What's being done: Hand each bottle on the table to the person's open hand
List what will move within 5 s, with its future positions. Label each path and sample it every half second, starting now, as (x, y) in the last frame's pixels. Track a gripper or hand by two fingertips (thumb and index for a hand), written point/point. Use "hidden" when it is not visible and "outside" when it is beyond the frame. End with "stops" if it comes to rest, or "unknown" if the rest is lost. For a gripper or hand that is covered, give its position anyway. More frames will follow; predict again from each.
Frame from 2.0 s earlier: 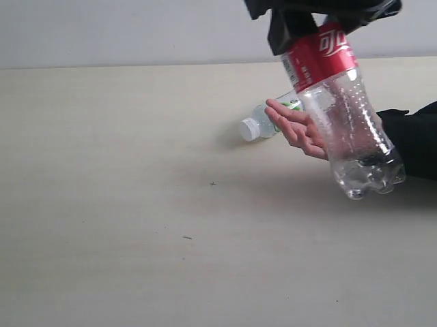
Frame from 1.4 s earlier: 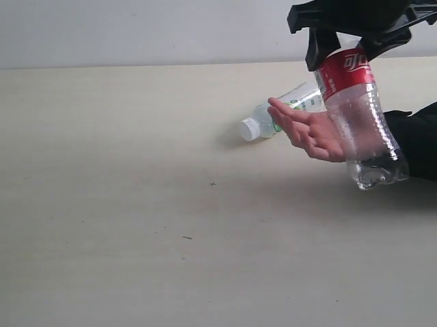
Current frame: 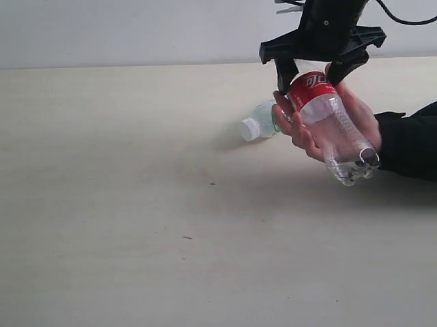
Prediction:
clear cola bottle with red label: (328, 117) (325, 117) (332, 110) (343, 97) hidden hidden hidden hidden hidden hidden hidden
person's hand: (330, 67)/(276, 93) (331, 63)/(276, 91) (338, 55)/(284, 82) (348, 42)/(297, 66) outside outside outside outside outside outside (352, 25)/(295, 44)
robot's right gripper: (282, 90)/(330, 83) (297, 38)/(346, 31) (395, 14)/(395, 14) outside outside stops

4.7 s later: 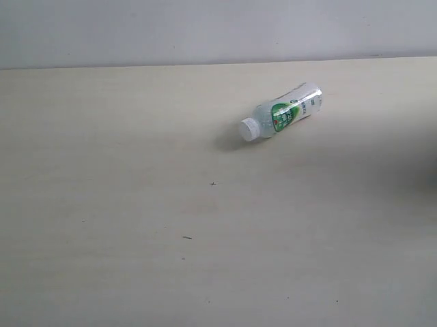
person's hand: outside (352, 25)/(295, 44) (342, 48)/(290, 67) (311, 84)/(263, 113) (306, 91)/(259, 123) (305, 95)/(260, 127) (305, 95)/(261, 126) (305, 96)/(262, 126) stops
robot's right gripper: outside outside outside outside outside outside (312, 21)/(315, 20) (278, 43)/(294, 44) (270, 48)/(286, 51) (271, 49)/(287, 52) (270, 30)/(278, 32)

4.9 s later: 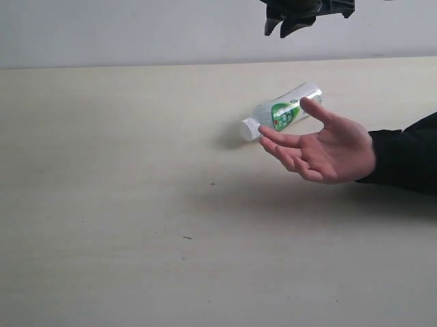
white-capped bottle with green label: (282, 112) (282, 112) (282, 112) (282, 112) (282, 112) (282, 112) (281, 112) (278, 111) (276, 110) (266, 98) (255, 71)
person's hand: (302, 100)/(260, 129) (305, 97)/(262, 127) (305, 99)/(262, 134) (305, 102)/(262, 137) (304, 105)/(262, 139) (302, 113)/(262, 141) (298, 122)/(262, 142) (292, 130)/(263, 144) stops
robot's right gripper: (266, 31)/(282, 34) (249, 49)/(272, 60) (244, 73)/(279, 93) (251, 86)/(285, 105) (257, 94)/(289, 113) (257, 100)/(288, 118) (255, 97)/(286, 115) (255, 105)/(284, 122) (253, 106)/(284, 121) (248, 99)/(282, 109) (229, 65)/(267, 70)

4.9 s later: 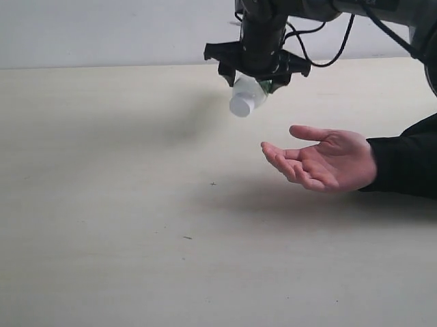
white-capped bottle with green label: (255, 84) (253, 18) (268, 1) (320, 55) (336, 113) (343, 131) (335, 153) (330, 157) (333, 161) stops
person's hand: (292, 129)/(263, 144) (293, 127)/(264, 140) (298, 117)/(266, 135) (301, 115)/(266, 135) (307, 118)/(266, 137) (314, 123)/(266, 138) (315, 124)/(267, 136) (317, 125)/(268, 137) (318, 125)/(270, 135) (320, 125)/(271, 136) (325, 124)/(272, 135)
robot's right gripper: (233, 80)/(270, 86) (231, 20)/(276, 19) outside (303, 63)/(357, 50) (320, 133)/(371, 116) (319, 144)/(369, 130) (316, 167)/(361, 151) (312, 170)/(356, 155) (315, 176)/(360, 160) (312, 177)/(363, 159) (324, 125)/(380, 107)

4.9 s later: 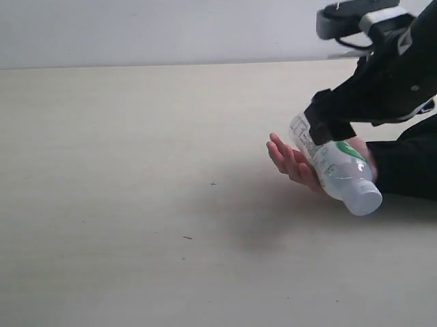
robot's right gripper: (315, 139)/(369, 121) outside outside outside outside outside outside stops

